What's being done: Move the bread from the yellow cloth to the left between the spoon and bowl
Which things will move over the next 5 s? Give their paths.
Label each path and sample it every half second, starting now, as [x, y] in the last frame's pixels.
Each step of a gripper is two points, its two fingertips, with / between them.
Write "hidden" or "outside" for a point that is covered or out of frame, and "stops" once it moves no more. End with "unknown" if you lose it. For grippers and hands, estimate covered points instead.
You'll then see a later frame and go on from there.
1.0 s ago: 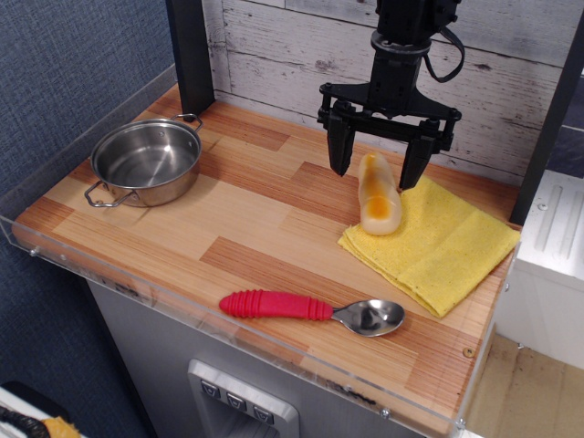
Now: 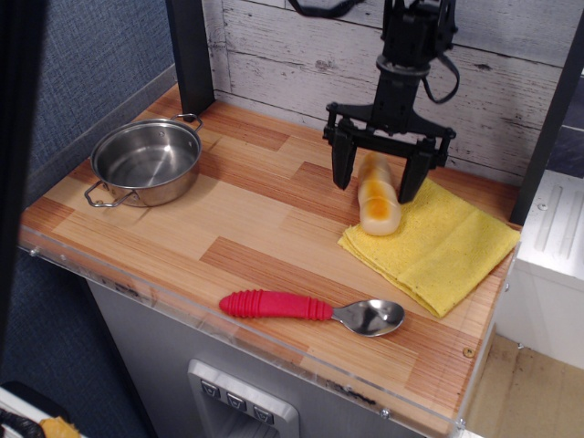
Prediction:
toy bread loaf: [379, 194] [368, 196] [357, 200] [363, 184] [400, 111] [390, 101] [345, 104] [283, 95] [221, 94] [189, 132] [198, 149]
black robot gripper: [341, 188]/[405, 203] [338, 193]/[396, 209] [336, 195]/[381, 212] [342, 180]/[388, 196] [375, 110]/[426, 120] [364, 101]/[416, 110] [317, 107]/[371, 111] [254, 98]/[309, 96] [190, 98]/[245, 92] [162, 138]/[215, 133] [172, 151]/[224, 154]

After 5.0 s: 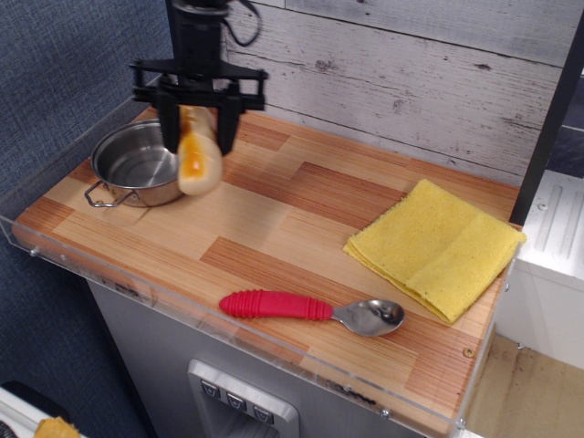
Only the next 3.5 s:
toy bread loaf: [198, 149] [225, 167] [264, 179] [257, 197] [250, 208] stops
black robot gripper: [172, 151]/[224, 154] [201, 168]/[251, 174] [241, 178]/[288, 182] [228, 192]/[283, 198] [203, 189]/[266, 198] [201, 161]/[268, 169] [237, 132]/[308, 141] [238, 126]/[308, 134]

